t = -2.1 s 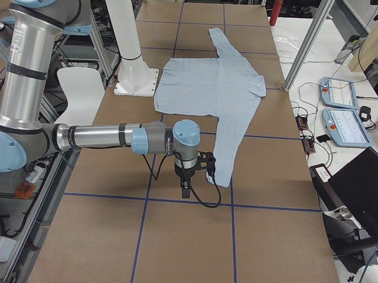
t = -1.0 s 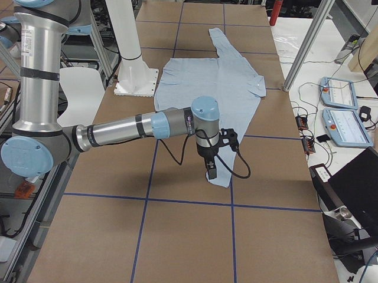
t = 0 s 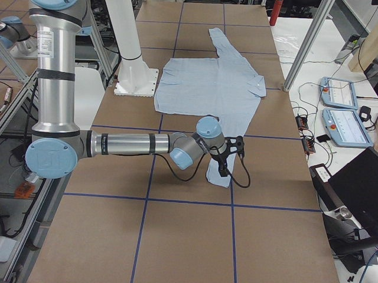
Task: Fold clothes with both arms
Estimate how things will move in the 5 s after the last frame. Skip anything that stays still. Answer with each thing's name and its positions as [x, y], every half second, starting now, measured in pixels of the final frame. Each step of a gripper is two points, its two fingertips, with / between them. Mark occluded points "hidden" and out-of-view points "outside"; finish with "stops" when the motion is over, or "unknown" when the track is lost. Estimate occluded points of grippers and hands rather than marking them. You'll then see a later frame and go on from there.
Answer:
light blue shirt: [214, 94] [214, 94] [214, 94] [214, 94] [214, 94] [213, 91] [212, 89] [212, 87] stops
robot's right gripper: [225, 156]/[226, 173] [222, 164]/[222, 179] [219, 170]/[218, 182] [217, 174]/[216, 185] [218, 178]/[218, 180] [228, 152]/[228, 152] [248, 101]/[248, 102] [244, 75]/[244, 75] [235, 65]/[235, 66] [228, 61]/[228, 64] [237, 64]/[235, 73]

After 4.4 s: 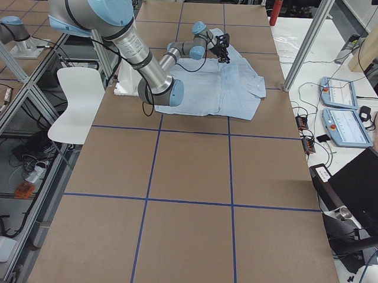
robot's left gripper: outside outside outside [222, 5]/[218, 9] [216, 17]/[214, 21] [212, 27]/[210, 30] [212, 29]/[210, 32] [212, 30]/[210, 33] [212, 31]/[210, 34] [211, 33]/[210, 34] [214, 32]/[213, 32]
robot's right gripper: [229, 61]/[229, 63] [234, 63]/[232, 72] [249, 74]/[250, 84] [249, 99]/[254, 113] [243, 108]/[248, 122] stops

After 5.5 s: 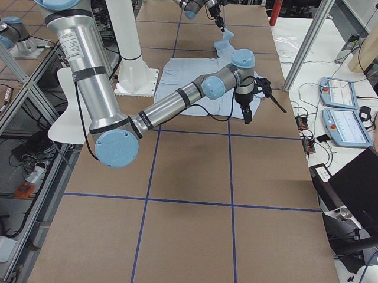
robot's left gripper: [224, 33]/[224, 33] [235, 49]/[235, 49] [237, 66]/[237, 66] [227, 80]/[227, 80] [220, 76]/[217, 80] [212, 60]/[208, 64] [200, 48]/[196, 52] [181, 51]/[179, 56] [176, 54]/[174, 60] [175, 58]/[175, 60] [173, 59]/[173, 61]
robot's right gripper: [242, 108]/[247, 123] [242, 109]/[247, 123] [242, 109]/[247, 123] [242, 109]/[247, 123] [241, 106]/[245, 120] [224, 92]/[223, 105] [195, 88]/[192, 101] [185, 89]/[182, 101] stops

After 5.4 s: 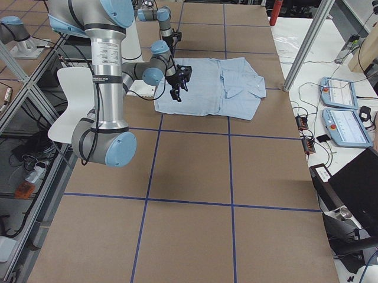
light blue shirt: [209, 88] [209, 88] [209, 87] [209, 87] [209, 87] [209, 87] [209, 87] [209, 86] [208, 83] stops
robot's left gripper: [173, 59]/[172, 61] [173, 60]/[173, 60] [172, 58]/[172, 58] [172, 57]/[172, 57] [174, 56]/[174, 57] [174, 56]/[174, 56] [174, 56]/[174, 56] [174, 56]/[174, 56] [173, 51]/[173, 51] [164, 31]/[164, 31] [176, 30]/[176, 30]
robot's right gripper: [184, 89]/[180, 101] [182, 91]/[179, 103] [176, 92]/[172, 103] [166, 100]/[164, 107] [164, 108]/[162, 112] [160, 109]/[158, 114] [158, 110]/[156, 114] [158, 111]/[158, 111] [156, 100]/[156, 100] [151, 84]/[151, 84] [169, 76]/[169, 76]

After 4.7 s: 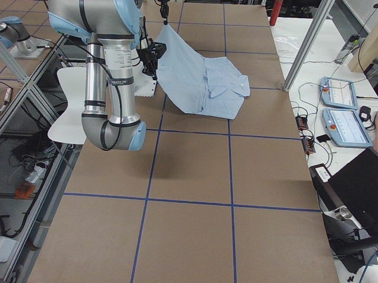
light blue shirt: [201, 80] [208, 83] [216, 86] [219, 88] stops
robot's left gripper: [166, 26]/[166, 26] [186, 33]/[186, 33] [212, 33]/[212, 33] [229, 46]/[229, 46] [234, 55]/[234, 55] [233, 57]/[233, 57] [231, 53]/[230, 56] [216, 48]/[212, 54] [204, 55]/[201, 61] [202, 58]/[200, 63] [202, 60]/[202, 60]
robot's right gripper: [155, 81]/[155, 81] [178, 74]/[178, 74] [207, 70]/[207, 70] [231, 85]/[231, 85] [237, 102]/[237, 102] [233, 107]/[233, 107] [235, 101]/[233, 106] [235, 96]/[232, 107] stops

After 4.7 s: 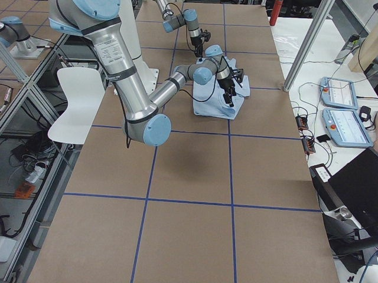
light blue shirt: [220, 88] [220, 86] [223, 75] [226, 67] [229, 66] [232, 65] [233, 65] [233, 65] [233, 65] [233, 66] [231, 70]
robot's left gripper: [202, 59]/[200, 62] [203, 58]/[203, 58] [222, 44]/[222, 44] [247, 40]/[247, 40] [258, 43]/[258, 43] [256, 38]/[254, 44] [256, 36]/[252, 44] stops
robot's right gripper: [235, 96]/[232, 106] [235, 96]/[232, 106] [234, 95]/[232, 105] [233, 93]/[230, 103] [230, 89]/[228, 100] [234, 77]/[228, 87] [235, 72]/[228, 81] [234, 75]/[228, 83] [233, 78]/[229, 84] [231, 80]/[231, 81] [224, 85]/[224, 85]

